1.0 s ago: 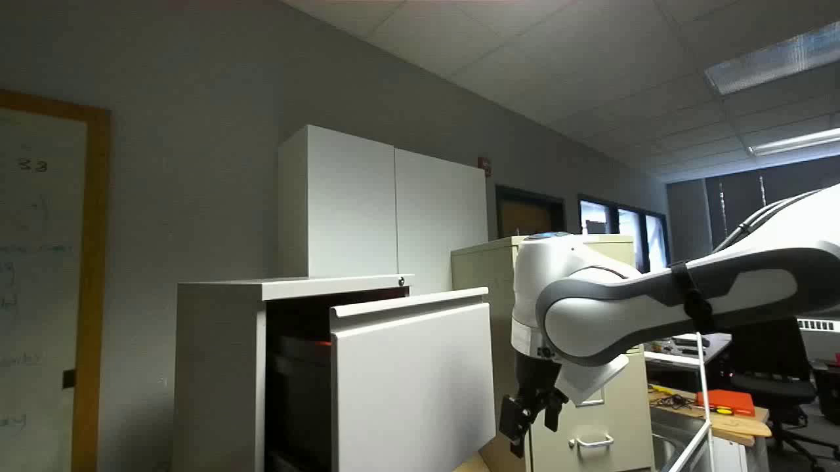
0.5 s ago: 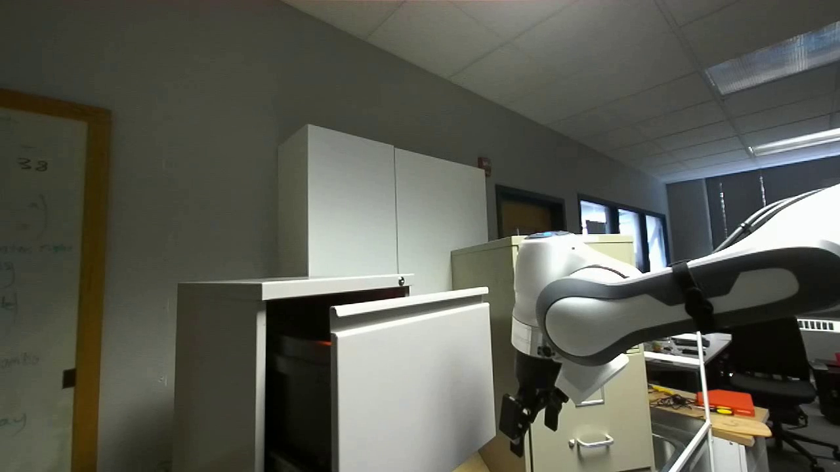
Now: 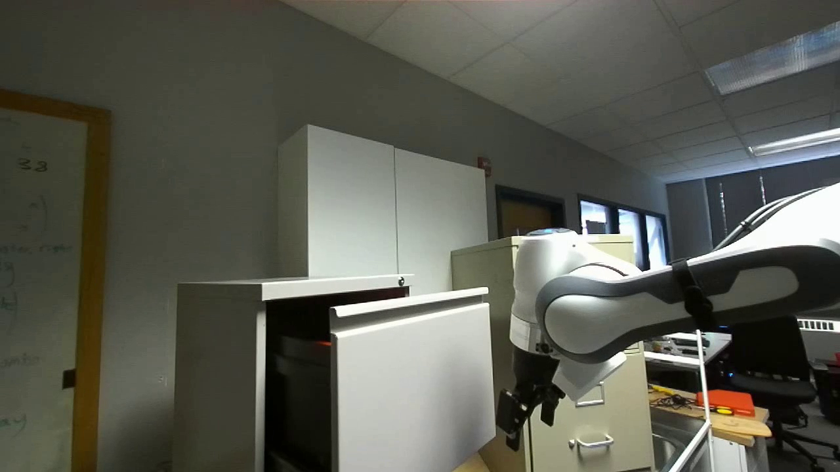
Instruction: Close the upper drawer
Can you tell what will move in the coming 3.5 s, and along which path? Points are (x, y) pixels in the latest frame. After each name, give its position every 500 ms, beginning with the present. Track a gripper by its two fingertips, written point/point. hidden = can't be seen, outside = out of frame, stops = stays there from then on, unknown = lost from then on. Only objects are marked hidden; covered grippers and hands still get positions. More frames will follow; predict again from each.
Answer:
white cabinet drawer: (382, 388) (382, 388) (382, 388) (378, 387) (370, 386) (359, 384) (349, 383) (340, 382)
gripper: (546, 421)/(515, 443) (522, 384)/(487, 399) (487, 335)/(470, 337) (461, 301)/(461, 301) (444, 304)/(444, 304) (413, 304)/(413, 304) (387, 303)/(387, 303) (379, 303)/(379, 303)

